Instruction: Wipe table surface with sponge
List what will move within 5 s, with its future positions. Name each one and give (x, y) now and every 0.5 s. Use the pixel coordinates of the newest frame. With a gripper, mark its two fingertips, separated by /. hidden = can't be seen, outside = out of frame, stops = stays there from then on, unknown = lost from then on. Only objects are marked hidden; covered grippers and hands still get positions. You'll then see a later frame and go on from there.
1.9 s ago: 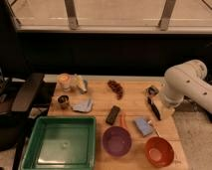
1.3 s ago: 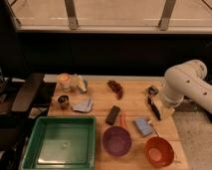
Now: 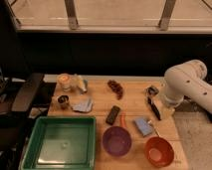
robot's right gripper: (163, 120)/(158, 101) (163, 120)/(157, 101) (165, 119)/(155, 100) (157, 119)/(158, 103) (151, 118)/(160, 107) (151, 118)/(161, 107) (149, 124)/(159, 114) (148, 129)/(157, 120) (146, 134)/(155, 124) (144, 137)/(153, 128) (146, 135)/(151, 130)

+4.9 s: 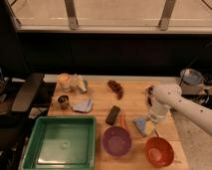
blue sponge: (143, 127) (140, 128) (140, 125) (140, 123) (136, 119) (140, 118) (144, 113) (136, 112) (136, 116) (139, 113) (135, 112)
robot's right gripper: (146, 136)/(151, 130) (148, 133)/(149, 133) (150, 129)/(151, 128) (148, 125)/(149, 124) (145, 121)/(146, 120) (147, 120)/(148, 119) (154, 115)/(154, 114) (144, 114)/(144, 113) (145, 117)/(145, 116) (152, 115)/(153, 114) (141, 112)/(141, 112)

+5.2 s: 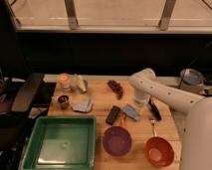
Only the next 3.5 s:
blue sponge: (132, 113) (139, 114) (134, 110) (132, 108) (132, 108) (132, 108) (135, 115) (138, 112)
orange plastic utensil: (123, 123) (124, 123) (124, 124) (124, 124) (124, 124) (124, 124) (126, 125) (126, 126)
robot's right gripper: (140, 114)/(140, 113) (148, 116)/(149, 115) (144, 110)/(145, 109) (137, 113)/(138, 112) (147, 114)/(147, 113) (141, 108)/(142, 108) (142, 117)/(143, 115) (147, 113)/(148, 112)

